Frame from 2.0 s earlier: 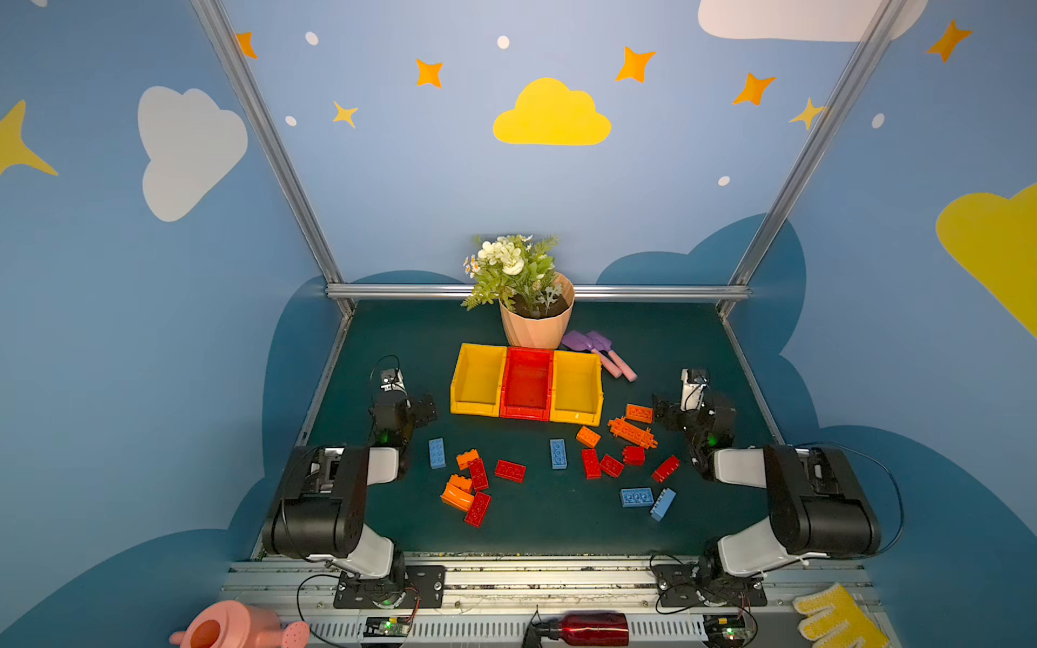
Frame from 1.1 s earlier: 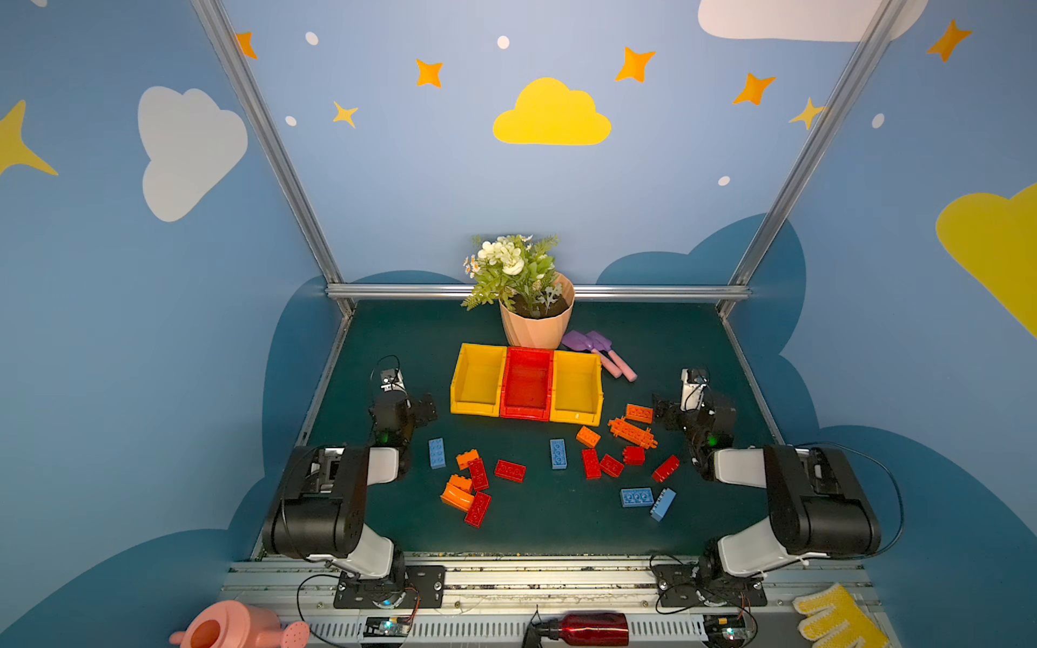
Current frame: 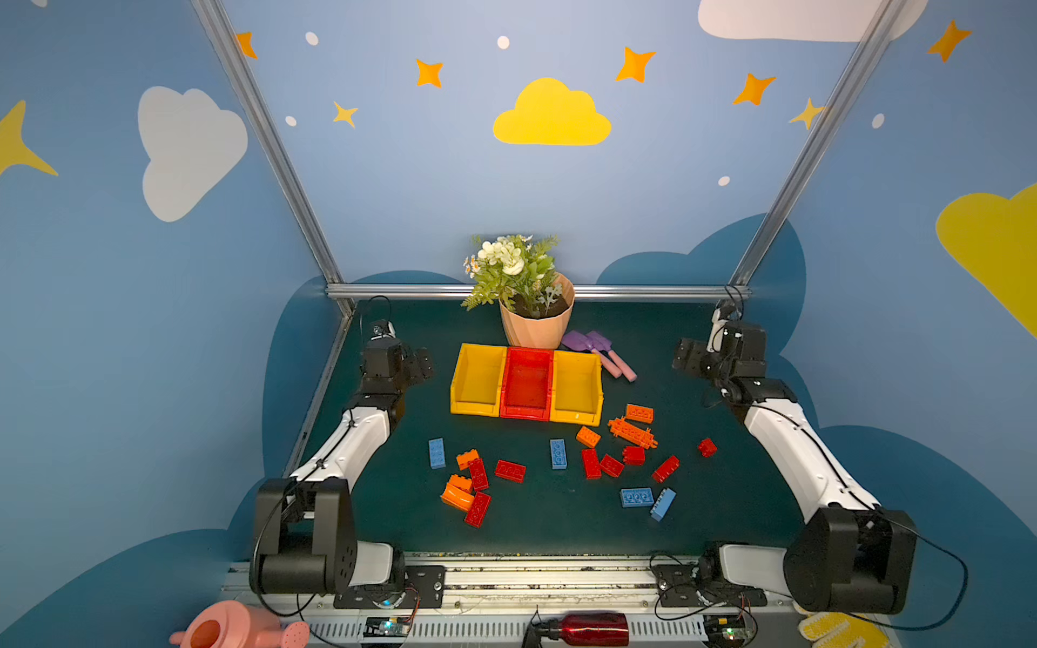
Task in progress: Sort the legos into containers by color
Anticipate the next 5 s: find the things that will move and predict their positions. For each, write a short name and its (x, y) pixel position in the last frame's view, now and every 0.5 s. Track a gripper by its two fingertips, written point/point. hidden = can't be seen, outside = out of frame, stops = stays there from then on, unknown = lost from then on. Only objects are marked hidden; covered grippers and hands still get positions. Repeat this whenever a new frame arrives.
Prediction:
flat orange lego brick: (640, 413) (640, 413) (640, 413) (640, 413) (640, 413) (640, 413) (639, 414) (636, 401) (634, 382) (607, 370) (584, 377)
left gripper: (428, 376)/(425, 352) (497, 415)/(499, 387) (520, 434)/(523, 407) (518, 427)/(521, 401) (516, 422)/(519, 395) (515, 420)/(518, 392) (519, 417)/(522, 389) (519, 414)/(522, 387) (517, 411)/(520, 386) (511, 411)/(514, 385) (506, 409)/(508, 383)
right gripper: (676, 366)/(682, 342) (650, 410)/(656, 384) (635, 424)/(640, 400) (629, 417)/(633, 393) (626, 410)/(648, 408) (630, 407)/(656, 416) (635, 407)/(646, 418) (635, 393)/(641, 405) (632, 374)/(638, 387) (600, 361)/(611, 373) (579, 363)/(594, 373)

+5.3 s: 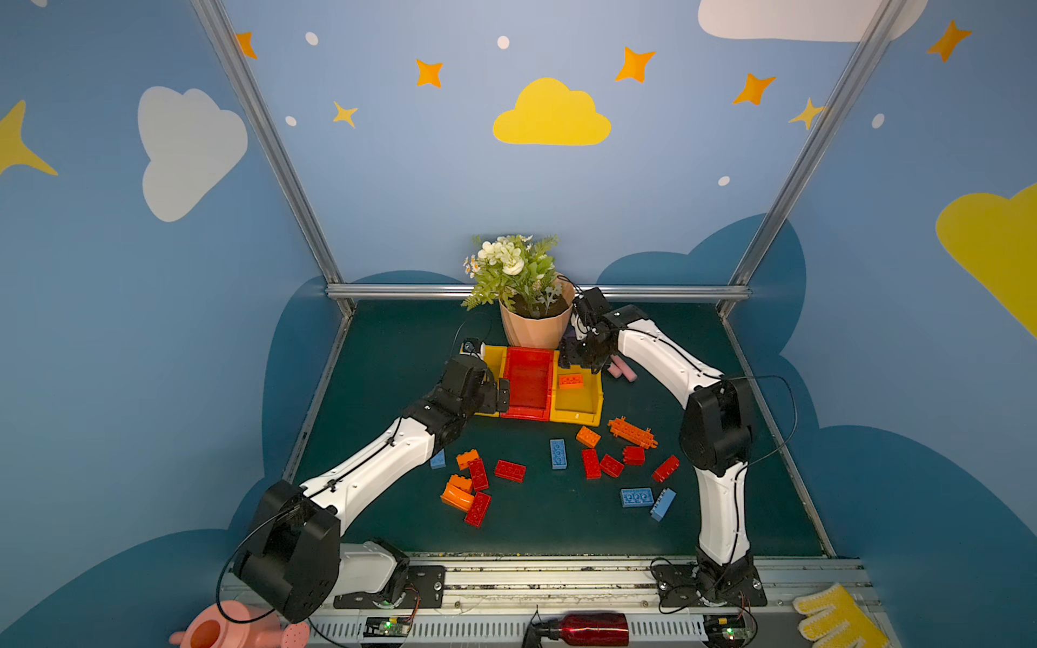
long orange lego chassis: (632, 433) (632, 433) (632, 433) (633, 433) (638, 435) (646, 437) (651, 437) (650, 437) (645, 421) (624, 385) (588, 379)
left gripper: (502, 408)/(504, 382) (512, 410)/(515, 384) (524, 411)/(529, 386) (526, 412)/(531, 386) (523, 412)/(527, 386) (521, 410)/(526, 383) (525, 408)/(529, 380) (526, 411)/(531, 384) (522, 413)/(529, 386) (514, 418)/(519, 389) (500, 425)/(502, 396)
right gripper: (565, 364)/(583, 373) (595, 385)/(630, 392) (616, 417)/(659, 424) (616, 428)/(658, 429) (620, 424)/(657, 421) (625, 419)/(663, 415) (630, 421)/(670, 420) (636, 431)/(668, 431) (635, 416)/(658, 417) (615, 380)/(637, 381) (578, 374)/(601, 376)

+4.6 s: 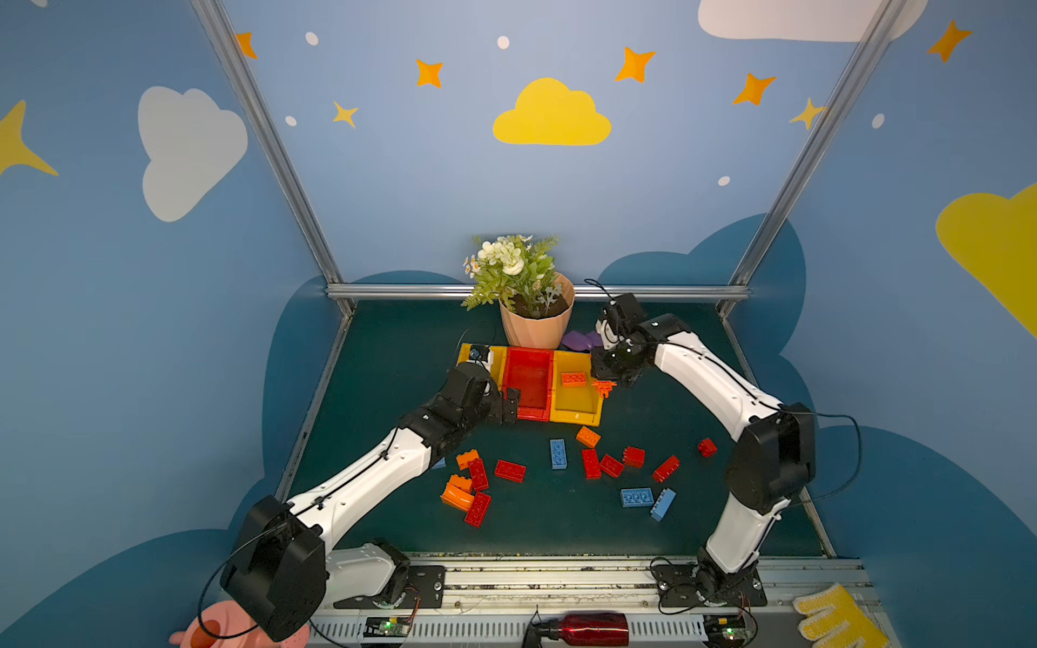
long orange lego chassis: (606, 379) (582, 379) (575, 392) stops
left gripper: (510, 421)/(514, 392) (496, 426)/(497, 397) (481, 439)/(478, 410) (462, 469)/(490, 448) (449, 473)/(497, 446) (444, 473)/(493, 448) (455, 470)/(481, 457) (457, 470)/(478, 458) (465, 462)/(486, 452) (496, 434)/(518, 428) (542, 405)/(564, 402)
right gripper: (596, 374)/(619, 376) (572, 374)/(595, 376) (565, 369)/(606, 371) (595, 408)/(602, 381) (615, 438)/(621, 411) (610, 437)/(617, 409) (609, 434)/(614, 407) (611, 437)/(615, 408) (613, 439)/(619, 410) (621, 445)/(628, 415) (644, 459)/(649, 427)

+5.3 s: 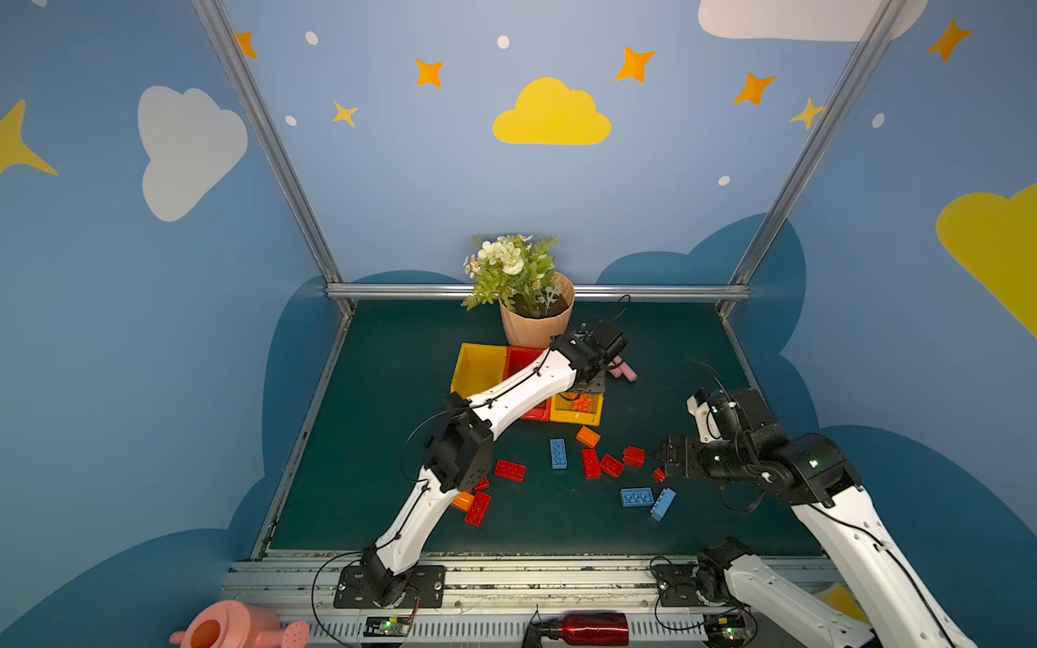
large orange lego brick: (457, 497) (457, 497) (457, 497) (457, 497) hidden hidden hidden hidden (459, 498) (461, 487) (508, 432)
left gripper: (577, 389)/(598, 387) (577, 384)/(598, 384) (543, 400)/(577, 397) (491, 443)/(526, 435) (438, 520)/(476, 499) (440, 521)/(477, 494) (443, 521)/(478, 489) (445, 518)/(476, 487) (449, 508)/(470, 488) (451, 495)/(471, 479) (500, 437)/(520, 426)
right gripper: (664, 471)/(669, 437) (680, 484)/(687, 449) (670, 476)/(676, 441) (653, 465)/(658, 433) (651, 468)/(656, 436) (652, 470)/(657, 437) (653, 471)/(658, 437) (652, 471)/(657, 437) (654, 472)/(659, 438) (659, 475)/(664, 441) (666, 482)/(671, 448)

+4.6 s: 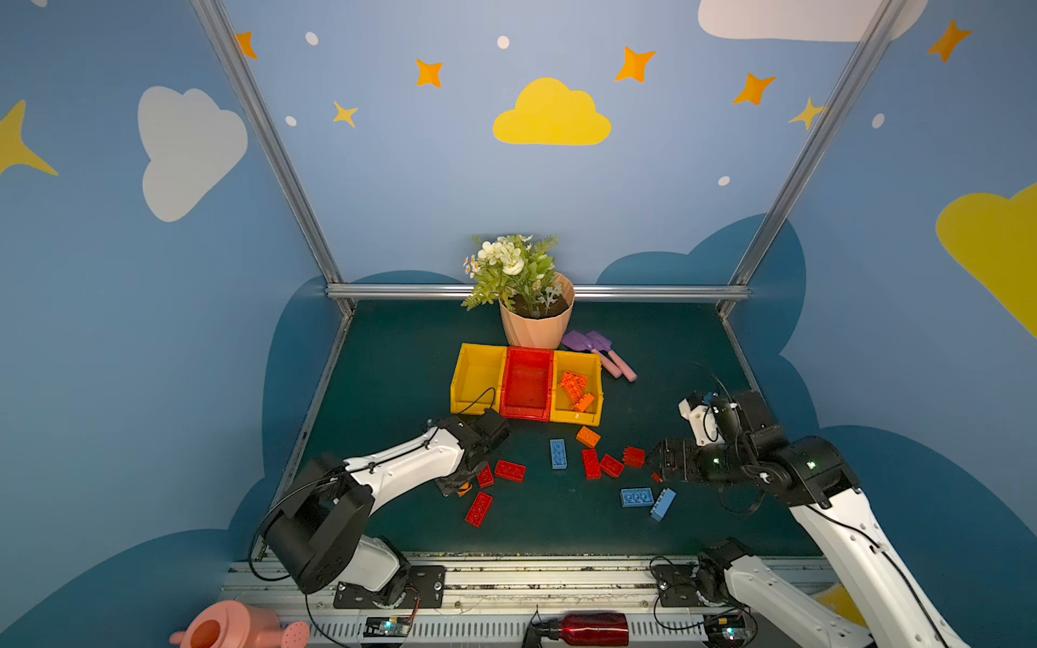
large orange lego brick: (460, 483) (516, 424) (573, 375) (584, 379) (585, 375) (585, 373) (585, 373) (585, 373) (585, 373) (585, 373) hidden
small orange lego brick: hidden hidden hidden hidden hidden (460, 465) hidden hidden hidden hidden (583, 382)
left gripper: (450, 491)/(470, 475) (507, 429)/(527, 418) (565, 377)/(587, 373) (570, 376)/(602, 373) (518, 413)/(550, 401) (468, 460)/(501, 438) (444, 492)/(476, 465) (447, 485)/(472, 462) (454, 471)/(473, 454) (491, 429)/(511, 415) (550, 391)/(572, 382)
right gripper: (659, 475)/(664, 441) (668, 484)/(672, 449) (680, 492)/(685, 455) (687, 491)/(692, 454) (667, 474)/(672, 439) (652, 463)/(657, 430) (649, 464)/(654, 431) (648, 463)/(653, 429) (645, 458)/(650, 426) (652, 463)/(658, 430) (673, 481)/(679, 445)

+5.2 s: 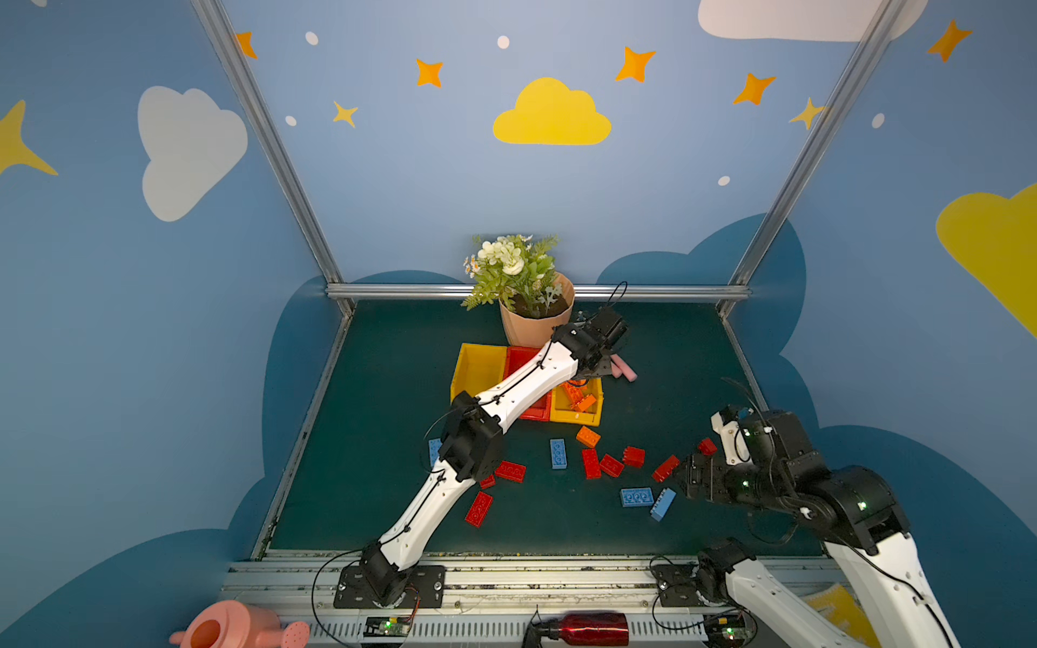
blue lego brick: (436, 454) (436, 454) (436, 454) hidden hidden hidden hidden hidden hidden hidden (528, 384)
left gripper: (577, 381)/(599, 374) (571, 382)/(604, 374) (514, 407)/(544, 394) (427, 475)/(461, 450) (416, 475)/(459, 450) (416, 471)/(454, 450) (423, 465)/(446, 454) (424, 458)/(448, 447) (442, 429)/(465, 420) (486, 393)/(507, 387) (509, 383)/(530, 380)
right gripper: (687, 494)/(692, 455) (690, 498)/(695, 461) (672, 480)/(677, 444) (640, 460)/(645, 428) (629, 450)/(635, 420) (625, 447)/(632, 416) (625, 447)/(632, 416) (628, 452)/(634, 421) (629, 454)/(635, 423) (637, 455)/(643, 422) (652, 461)/(658, 427)

